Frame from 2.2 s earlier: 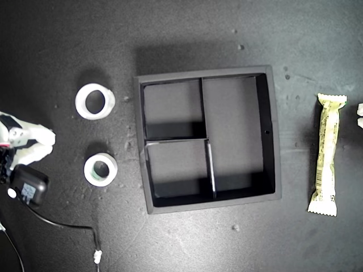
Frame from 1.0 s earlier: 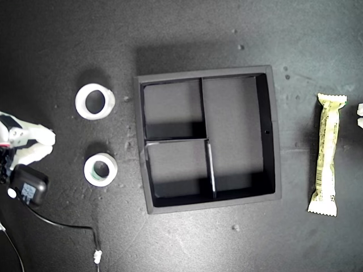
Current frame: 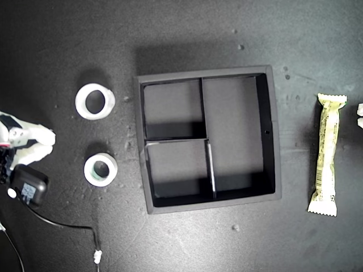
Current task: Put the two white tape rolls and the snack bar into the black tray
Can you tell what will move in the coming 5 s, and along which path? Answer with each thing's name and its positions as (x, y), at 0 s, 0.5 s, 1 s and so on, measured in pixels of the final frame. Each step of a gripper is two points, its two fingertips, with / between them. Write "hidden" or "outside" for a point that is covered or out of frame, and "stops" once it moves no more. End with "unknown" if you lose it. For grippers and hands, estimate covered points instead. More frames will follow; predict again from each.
larger white tape roll: (95, 101) (95, 101) (95, 101) (95, 101) (95, 101) (95, 101) (93, 99) (89, 92) (94, 96) (119, 102) (154, 107)
yellow-green snack bar: (327, 155) (327, 155) (327, 155) (327, 155) (327, 155) (327, 155) (327, 155) (328, 154) (327, 159) (298, 170) (251, 182)
robot's left gripper: (42, 144)/(42, 144) (46, 140)/(46, 139) (62, 151)/(67, 126) (95, 157)/(96, 155) (85, 134)/(89, 118) (80, 126)/(85, 111) (85, 120)/(90, 105) (87, 106)/(89, 98) (87, 107)/(87, 106) (125, 122)/(125, 121) (145, 120)/(146, 118)
robot's right gripper: (358, 122)/(358, 119) (357, 118)/(357, 116) (341, 91)/(341, 91) (340, 83)/(340, 83) (355, 85)/(355, 85) (330, 164)/(329, 164) (336, 175)/(325, 168) (336, 161)/(323, 151) (325, 158)/(322, 156) (299, 193)/(296, 193) (243, 189)/(241, 188)

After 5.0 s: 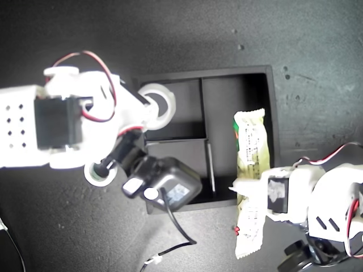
larger white tape roll: (154, 107) (158, 107) (164, 105) (165, 106) (170, 114) (174, 116) (172, 115) stops
smaller white tape roll: (100, 169) (100, 169) (100, 169) (100, 169) (100, 169) (100, 169) (101, 168) (94, 165) (119, 168) (173, 171) (179, 172)
yellow-green snack bar: (251, 182) (251, 175) (242, 163) (229, 145) stops
robot's left gripper: (145, 120)/(146, 118) (147, 120)/(148, 119) (144, 125)/(152, 114) (158, 127)/(171, 109) (114, 161)/(126, 142) (92, 189)/(99, 174) (98, 190)/(104, 175) (91, 178)/(91, 175) (124, 186)/(125, 184) (171, 186)/(172, 184) (167, 184)/(180, 166)
robot's right gripper: (243, 189)/(241, 188) (243, 179)/(241, 179) (251, 176)/(239, 175) (273, 170)/(256, 167) (315, 182)/(298, 177) (353, 142)/(350, 134) (350, 147)/(349, 147) (356, 145)/(356, 145) (348, 148)/(348, 147) (336, 155)/(336, 154) (336, 156)/(336, 155)

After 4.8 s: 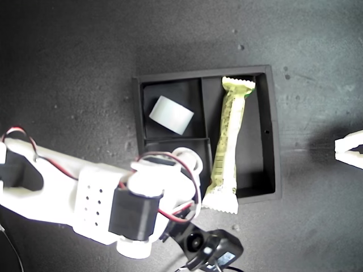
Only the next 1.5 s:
smaller white tape roll: (185, 165) (169, 182) stops
robot's left gripper: (170, 183)/(179, 170) (138, 183)/(150, 165) (62, 141)/(62, 141) (47, 136)/(47, 136)
robot's right gripper: (336, 156)/(336, 155) (337, 154)/(337, 154) (346, 137)/(346, 137) (358, 133)/(358, 131)

